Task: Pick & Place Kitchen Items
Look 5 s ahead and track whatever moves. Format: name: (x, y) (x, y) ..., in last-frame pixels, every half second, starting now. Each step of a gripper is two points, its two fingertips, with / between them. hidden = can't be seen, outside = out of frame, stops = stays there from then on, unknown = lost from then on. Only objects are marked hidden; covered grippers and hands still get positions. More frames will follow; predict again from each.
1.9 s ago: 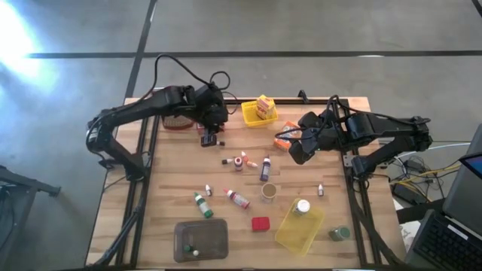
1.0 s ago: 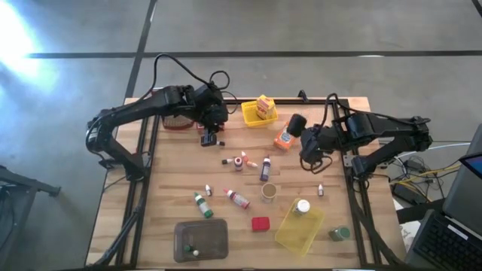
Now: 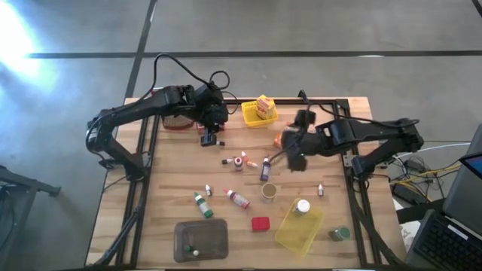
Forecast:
robot's right gripper: (285, 148)/(289, 127) (277, 152)/(287, 134) (295, 144)/(306, 130) (277, 184)/(279, 169) (272, 198)/(274, 179) (269, 198)/(270, 179) (269, 196)/(270, 177) (270, 197)/(270, 178) (270, 200)/(270, 181) stops

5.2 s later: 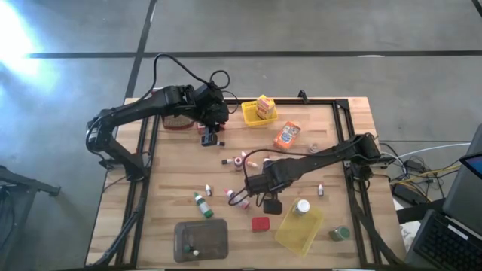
spice jar with tan lid: (269, 193) hidden hidden hidden hidden hidden (277, 212) (288, 224) hidden hidden hidden
robot's right gripper: (268, 202)/(268, 183) (268, 202)/(268, 183) (268, 199)/(268, 185) (268, 200)/(269, 185) (268, 200)/(269, 185) (272, 201)/(272, 186) (285, 219)/(285, 201) (300, 232)/(303, 214) (306, 228)/(311, 212) (310, 226)/(316, 210) (312, 221)/(318, 207)

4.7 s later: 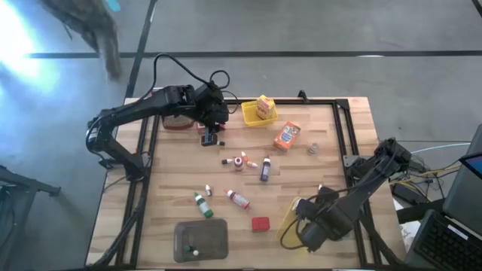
robot's right gripper: (311, 223)/(317, 209) (312, 220)/(318, 207) (314, 215)/(320, 203) (314, 216)/(320, 200) (315, 214)/(320, 201) (315, 214)/(321, 198) (306, 204)/(308, 190) (298, 182)/(301, 171) (297, 161)/(301, 152) (297, 145)/(303, 135) (294, 136)/(299, 127)

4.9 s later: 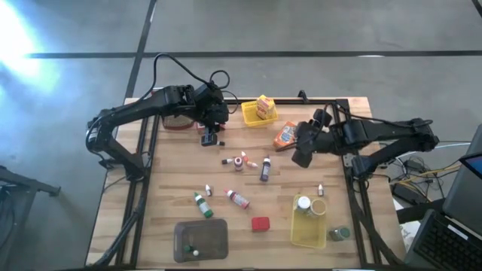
robot's left gripper: (224, 124)/(224, 129) (224, 124)/(224, 129) (224, 124)/(224, 129) (224, 124)/(224, 129) (224, 124)/(224, 129) (224, 124)/(224, 129) (225, 123)/(225, 128) (223, 125)/(224, 128) (222, 139)/(223, 143) (229, 145)/(231, 156) (216, 150)/(221, 163)
robot's right gripper: (294, 138)/(299, 129) (290, 140)/(293, 130) (270, 138)/(271, 129) (296, 133)/(296, 128) (333, 128)/(334, 127) (341, 137)/(341, 137) (340, 142)/(340, 142) stops

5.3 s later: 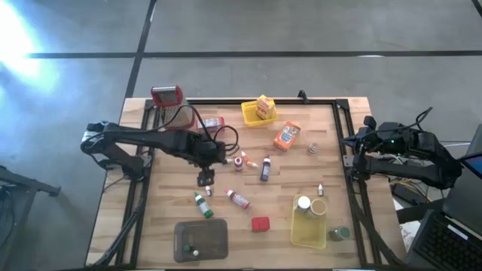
small bottle with black cap: (227, 161) (227, 161) (227, 161) (227, 161) hidden hidden hidden hidden (221, 145) (226, 144) (233, 142)
robot's left gripper: (212, 158)/(213, 171) (218, 149)/(221, 162) (226, 151)/(228, 163) (229, 153)/(232, 165) (229, 155)/(232, 166) (229, 158)/(231, 164) (230, 159)/(231, 163) (232, 158)/(233, 161) (223, 145)/(225, 147) (229, 142)/(230, 145) (233, 141)/(235, 143)

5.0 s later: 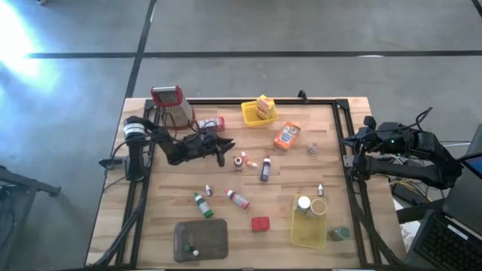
small bottle with black cap: (233, 142) (233, 146) (233, 150) (234, 153) stops
robot's left gripper: (233, 141)/(235, 143) (233, 148)/(234, 150) (234, 151)/(234, 154) (233, 151)/(234, 154) (233, 149)/(235, 157) (231, 140)/(235, 152) (215, 137)/(219, 152) stops

